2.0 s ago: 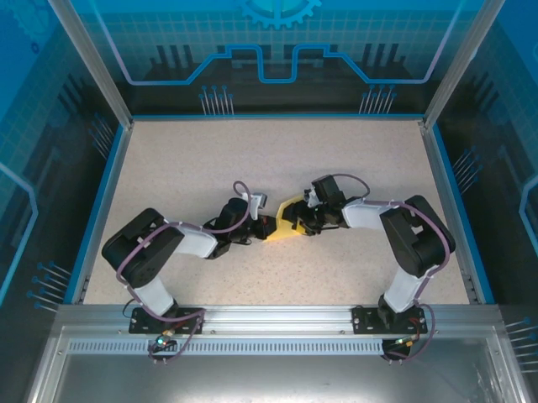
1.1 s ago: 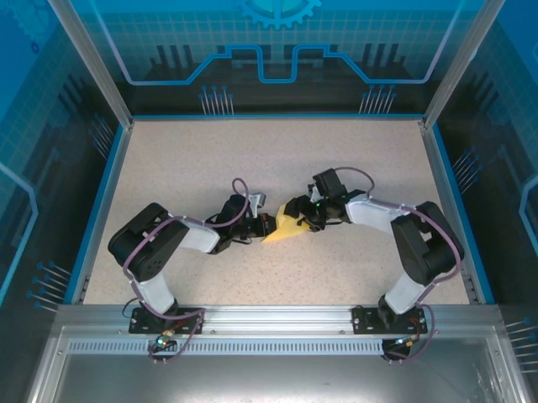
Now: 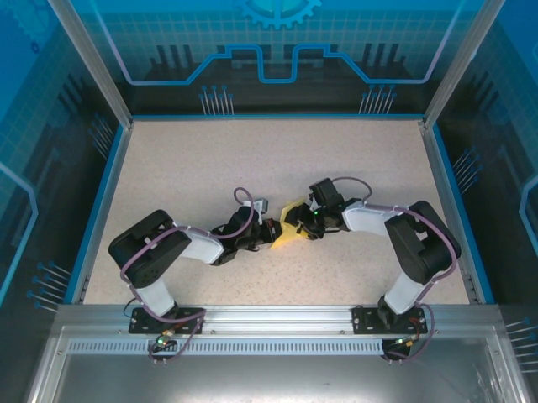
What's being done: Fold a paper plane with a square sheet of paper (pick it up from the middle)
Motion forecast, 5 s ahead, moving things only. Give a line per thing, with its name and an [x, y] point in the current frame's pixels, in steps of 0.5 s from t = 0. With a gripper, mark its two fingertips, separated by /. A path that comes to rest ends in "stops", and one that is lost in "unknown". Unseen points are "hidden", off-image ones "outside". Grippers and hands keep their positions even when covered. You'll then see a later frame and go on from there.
robot's left gripper: [281, 228]/[281, 228] [281, 229]/[281, 229] [278, 230]/[282, 229] [270, 228]/[274, 227] [283, 230]/[285, 230] [281, 232]/[282, 231] [280, 232]/[281, 232] [280, 231]/[281, 231] [281, 231]/[281, 231] [280, 224]/[280, 224] [281, 226]/[282, 226]

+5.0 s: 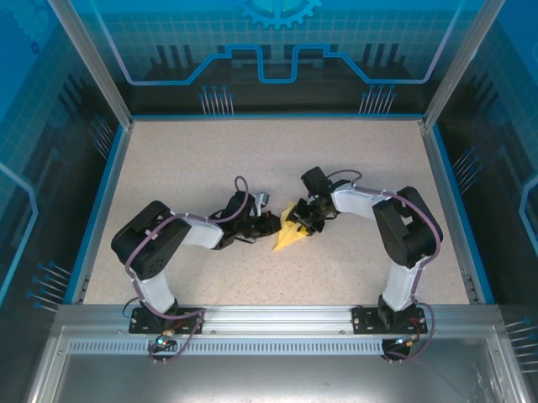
robot's right gripper: [291, 225]/[300, 232] [289, 223]/[299, 232] [289, 224]/[299, 232] [291, 225]/[300, 232] [292, 227]/[299, 232] [294, 228]/[299, 232] [294, 228]/[300, 232] [292, 224]/[298, 229] [291, 197]/[301, 200] [290, 214]/[303, 217] [292, 218]/[304, 221]

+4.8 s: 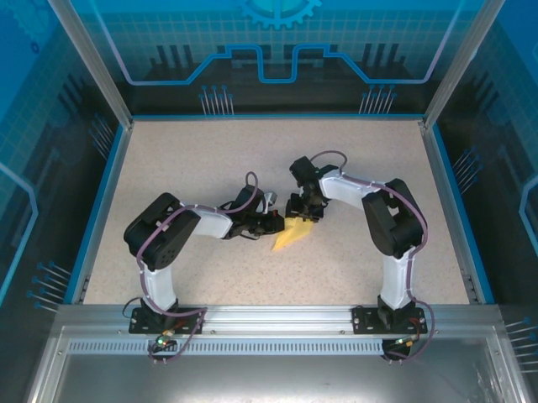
robot's right gripper: [291, 219]/[304, 221] [293, 219]/[305, 221] [294, 219]/[305, 221] [294, 219]/[305, 221] [296, 219]/[305, 221] [295, 219]/[305, 221] [295, 219]/[305, 221] [290, 204]/[300, 207] [291, 220]/[291, 220] [288, 226]/[288, 226] [294, 223]/[294, 223]

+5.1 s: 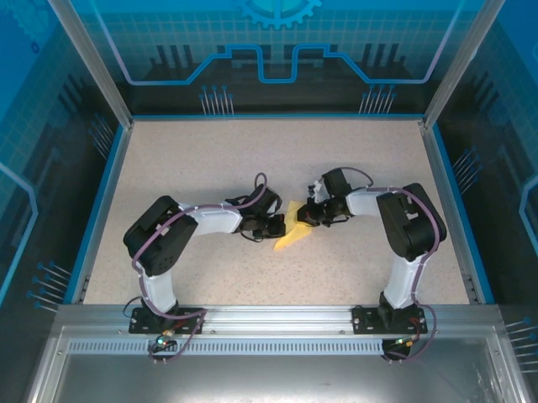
robot's left gripper: [282, 235]/[282, 235] [282, 235]/[282, 235] [282, 236]/[282, 236] [282, 235]/[282, 235] [282, 236]/[282, 236] [282, 236]/[282, 236] [282, 235]/[282, 235] [282, 235]/[282, 235] [282, 235]/[282, 235] [281, 231]/[287, 231] [289, 232]/[294, 231]
robot's right gripper: [297, 221]/[297, 221] [290, 220]/[290, 220] [302, 213]/[302, 213] [312, 195]/[312, 195] [294, 216]/[294, 216] [312, 202]/[312, 202] [300, 210]/[300, 210] [286, 222]/[286, 222] [292, 219]/[292, 219] stops

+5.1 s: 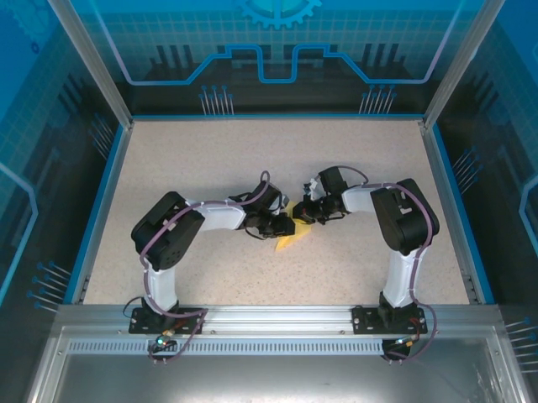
robot's left gripper: [289, 235]/[293, 234] [288, 235]/[292, 235] [287, 237]/[290, 237] [286, 240]/[288, 240] [290, 235]/[293, 235] [286, 240]/[289, 240] [285, 243]/[286, 243] [281, 248]/[282, 248] [275, 255]/[276, 255] [283, 238]/[284, 238] [281, 244]/[282, 244]

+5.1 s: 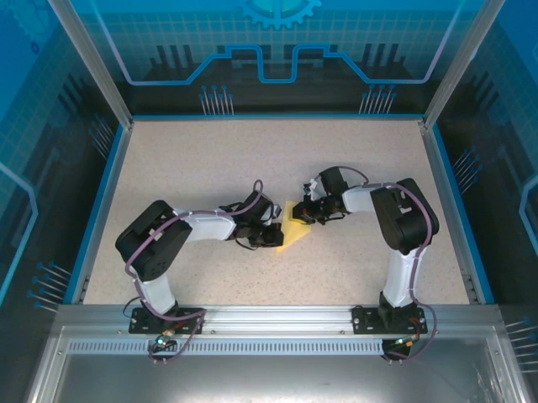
yellow folded paper: [296, 222] [297, 223] [296, 223] [296, 224] [295, 224] [295, 224] [295, 224] [293, 224] [291, 214] [288, 198] [286, 185]
robot's left gripper: [281, 244]/[281, 244] [281, 244]/[281, 244] [281, 244]/[281, 244] [281, 245]/[281, 245] [280, 246]/[280, 246] [274, 231]/[286, 231] [260, 227]/[281, 225] [240, 229]/[265, 222] [248, 219]/[266, 207] [273, 210]/[280, 201] [278, 200]/[280, 197]
robot's right gripper: [292, 220]/[292, 220] [288, 232]/[288, 232] [286, 236]/[286, 236] [296, 220]/[296, 220] [312, 201]/[312, 201] [304, 210]/[314, 217] [291, 217]/[300, 223] [287, 221]/[289, 222] [286, 197]/[286, 197] [283, 180]/[283, 181] [284, 185]/[284, 185]

